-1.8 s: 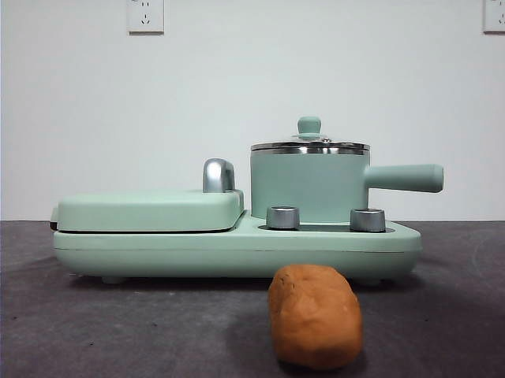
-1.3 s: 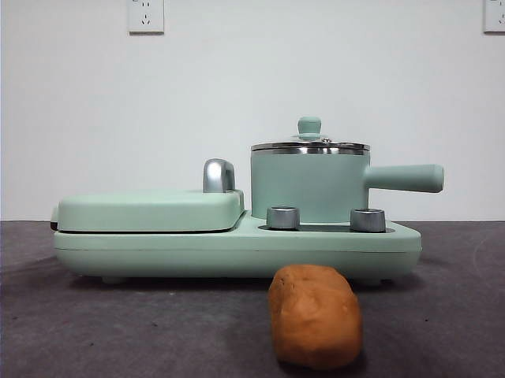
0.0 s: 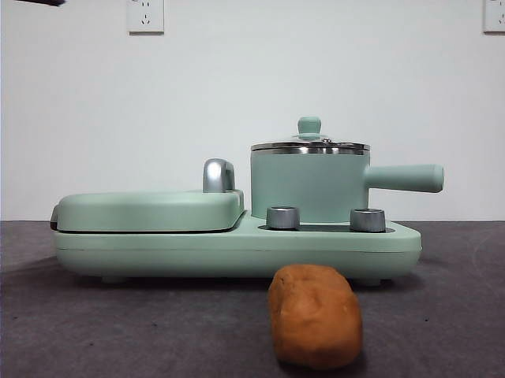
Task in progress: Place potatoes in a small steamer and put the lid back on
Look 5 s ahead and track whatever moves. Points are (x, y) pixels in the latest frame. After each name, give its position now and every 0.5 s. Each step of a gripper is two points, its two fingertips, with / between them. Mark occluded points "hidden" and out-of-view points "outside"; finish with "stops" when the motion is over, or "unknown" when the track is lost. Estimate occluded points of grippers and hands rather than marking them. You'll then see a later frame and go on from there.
glass lid with green knob: (310, 139) (310, 139) (310, 139) (310, 139) (310, 139) (310, 139) (310, 139) (310, 139) (310, 138) (306, 120) (270, 68)
left gripper: (64, 2)/(99, 0) (148, 22)/(184, 0) (226, 52)/(262, 18) (271, 88)/(308, 65) (291, 112)/(329, 100) (295, 122)/(332, 113) (303, 128)/(328, 121) (311, 132)/(324, 127) (315, 128)/(323, 125) (312, 106)/(319, 103) (277, 52)/(284, 47)

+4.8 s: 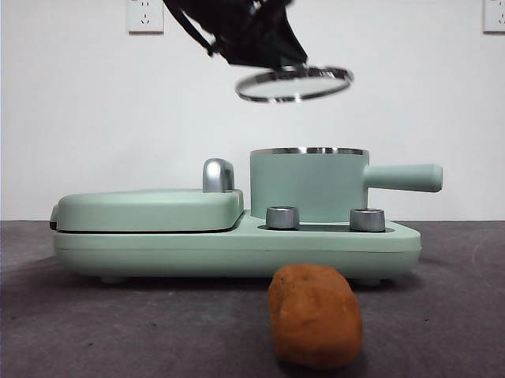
orange-brown potato: (315, 317) (315, 317) (315, 317) (315, 317) (297, 193) (320, 106) hidden hidden hidden hidden hidden
glass lid with green knob: (294, 81) (231, 44) (188, 19) (183, 22) (174, 24) (173, 25) (178, 44) (211, 80) (263, 78) (296, 102) (308, 127)
left gripper: (300, 65)/(307, 61) (240, 29)/(247, 24) outside outside outside outside (186, 28)/(195, 23) (218, 64)/(226, 59) (270, 60)/(278, 55) (301, 86)/(308, 81) (313, 113)/(320, 108)
right gripper: outside (461, 64)/(502, 112) (262, 146)/(371, 183) (236, 323)/(363, 322) (256, 214)/(320, 201) (296, 118)/(334, 119) (292, 160)/(331, 162) (299, 41)/(351, 66) outside outside outside

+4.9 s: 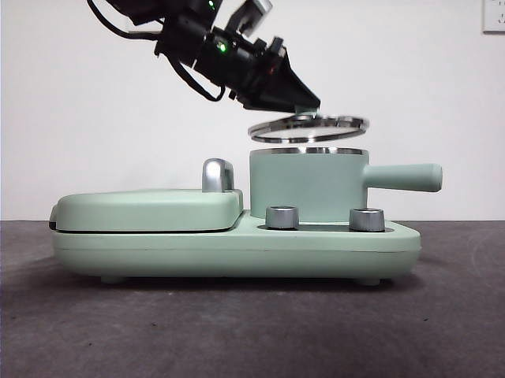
glass lid with green knob: (308, 125) (307, 135) (315, 134) (314, 139) (312, 140) stops
left gripper: (313, 109)/(320, 105) (313, 124)/(320, 120) (320, 124)/(327, 119) (320, 128)/(327, 124) (318, 129)/(325, 124) (316, 128)/(323, 124) (315, 130)/(322, 125) (315, 131)/(322, 126) (306, 132)/(325, 126) (285, 117)/(327, 98) (257, 68)/(305, 26)

